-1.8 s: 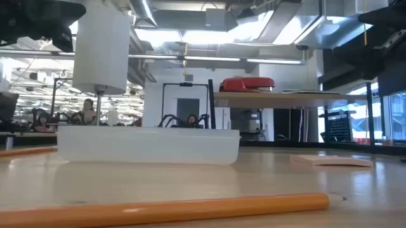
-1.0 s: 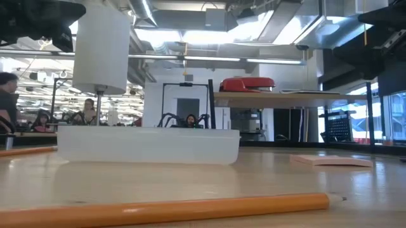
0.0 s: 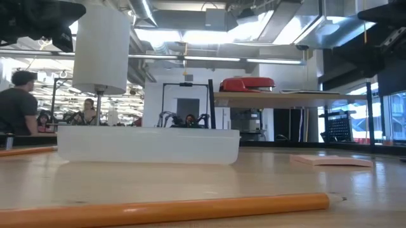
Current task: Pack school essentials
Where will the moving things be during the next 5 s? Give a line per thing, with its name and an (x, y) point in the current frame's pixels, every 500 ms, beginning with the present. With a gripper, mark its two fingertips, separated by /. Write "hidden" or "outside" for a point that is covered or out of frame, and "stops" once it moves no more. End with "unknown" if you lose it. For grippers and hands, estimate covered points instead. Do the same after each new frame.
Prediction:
robot's left gripper: (82, 7)/(82, 7) (82, 7)/(82, 7) (82, 7)/(82, 7) outside outside outside outside outside outside outside outside
robot's right gripper: (360, 14)/(333, 49) outside/(335, 11) outside outside outside outside/(322, 26) (355, 9)/(326, 50) (342, 7)/(330, 52) (333, 19)/(344, 60) (376, 44)/outside (384, 60)/outside

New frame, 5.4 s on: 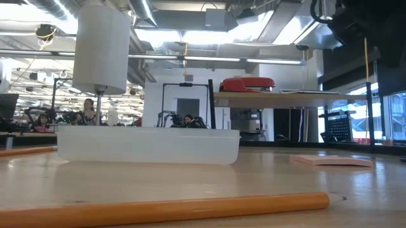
blue-handled scissors: (404, 160) (404, 160) (404, 160) (404, 160) (404, 160) (404, 160) (404, 160) (403, 157) (400, 153) (394, 136) (365, 95)
robot's right gripper: (398, 70)/outside outside outside outside outside outside outside outside outside outside (402, 75)/(402, 77)

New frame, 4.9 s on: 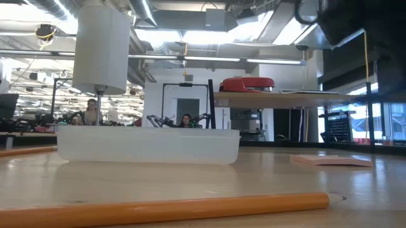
blue-handled scissors: (374, 98) (327, 80) (277, 77) (226, 77) (189, 87) (174, 114) (170, 134) (174, 153) stops
robot's right gripper: outside (349, 68)/(349, 70) (293, 58)/(292, 60) (231, 56)/(230, 58) (217, 106)/(216, 107) (208, 133)/(207, 133) (207, 141)/(206, 141) (206, 153)/(205, 153) (205, 153)/(203, 153) (207, 153)/(202, 153) (187, 103)/(185, 108)

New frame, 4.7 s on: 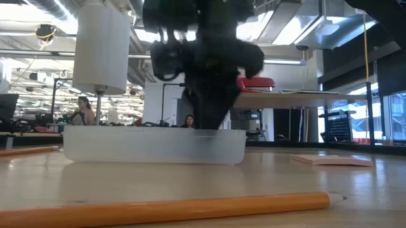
robot's right gripper: (204, 145)/(199, 145) (184, 71)/(182, 79) outside/(201, 12) outside outside stops

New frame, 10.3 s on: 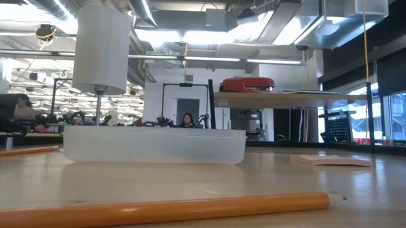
green and yellow crayon box: hidden hidden hidden hidden (113, 65) (116, 77) (122, 98) (128, 118) stops
robot's left gripper: outside outside outside outside (111, 80)/(88, 60) (159, 89)/(147, 80) (161, 107)/(151, 106) (161, 121)/(150, 123) stops

